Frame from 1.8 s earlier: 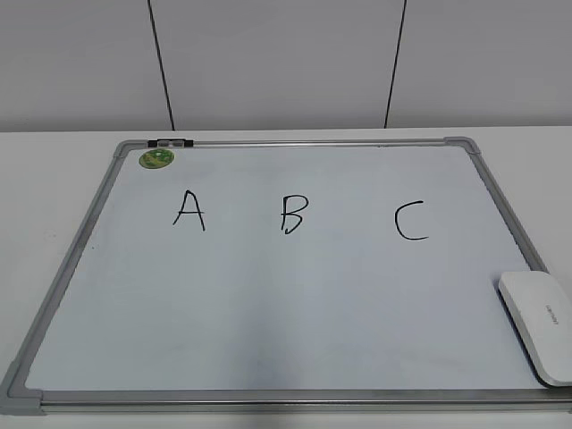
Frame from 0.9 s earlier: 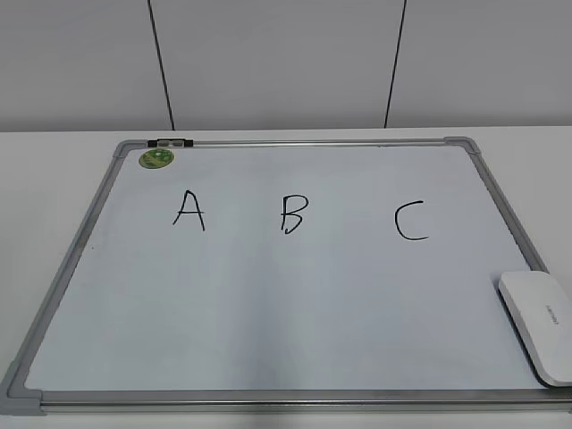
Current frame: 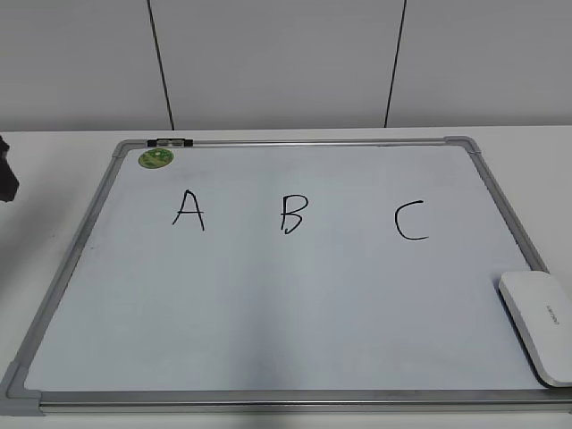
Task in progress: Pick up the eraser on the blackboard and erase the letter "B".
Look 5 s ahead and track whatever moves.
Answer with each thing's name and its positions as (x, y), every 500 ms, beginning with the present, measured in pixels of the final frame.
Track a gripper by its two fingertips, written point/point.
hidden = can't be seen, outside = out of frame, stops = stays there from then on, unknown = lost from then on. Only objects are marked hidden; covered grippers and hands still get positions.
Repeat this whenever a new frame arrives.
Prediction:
left gripper: (0, 200)/(10, 201) (24, 214)/(48, 215) (46, 232)/(79, 233) (56, 238)/(86, 239) (63, 237)/(85, 239) (67, 237)/(85, 239) (72, 237)/(84, 239) stops

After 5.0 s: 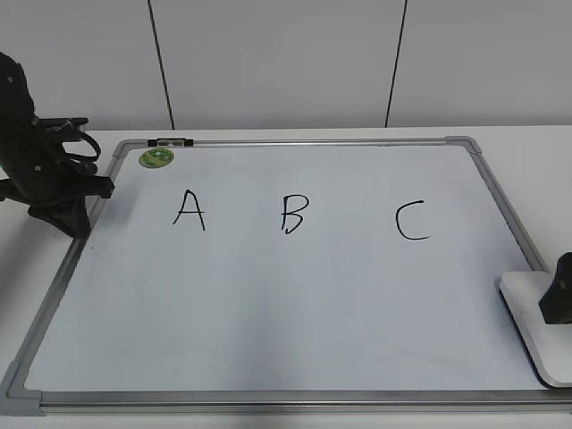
white board eraser: (542, 328) (542, 328) (541, 326) (532, 297) (472, 212) (359, 170) (333, 188) (318, 195) (315, 190) (298, 202) (259, 225)
right gripper: (546, 323)/(570, 315) (530, 331)/(570, 322) (520, 335)/(570, 324) (510, 307)/(568, 295) (445, 224)/(503, 206) (339, 186)/(386, 164) (316, 201)/(358, 180) (302, 206)/(342, 186) (299, 202)/(338, 182) (282, 215)/(321, 194) (243, 240)/(282, 218)

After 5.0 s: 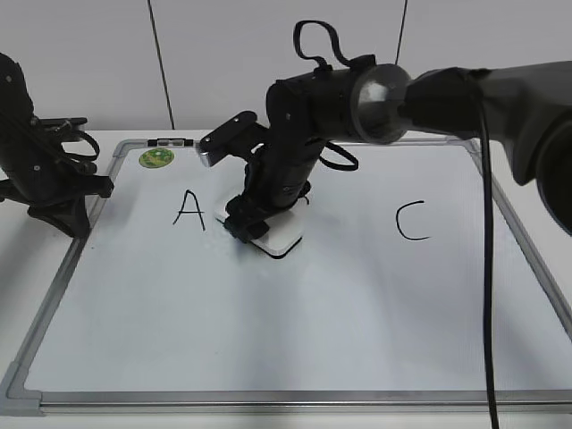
white board eraser: (259, 225) (287, 211) (321, 199) (367, 187) (443, 163) (492, 179) (504, 206) (500, 211) (496, 220) stops
left gripper: (74, 237)/(84, 239) (74, 237)/(84, 239) (74, 237)/(84, 239) (74, 237)/(84, 239) (74, 237)/(84, 239) (74, 237)/(84, 239) (74, 237)/(84, 239) (74, 237)/(84, 239) (74, 237)/(84, 239) (67, 234)/(84, 235) (42, 211)/(76, 211)
right gripper: (243, 240)/(282, 218) (272, 223)/(310, 202) (305, 211)/(343, 189) (348, 199)/(389, 177) (419, 172)/(469, 154) (466, 185)/(521, 172) (476, 208)/(533, 201) (473, 214)/(531, 209) (471, 228)/(532, 223) (482, 215)/(546, 210) (510, 171)/(570, 164)

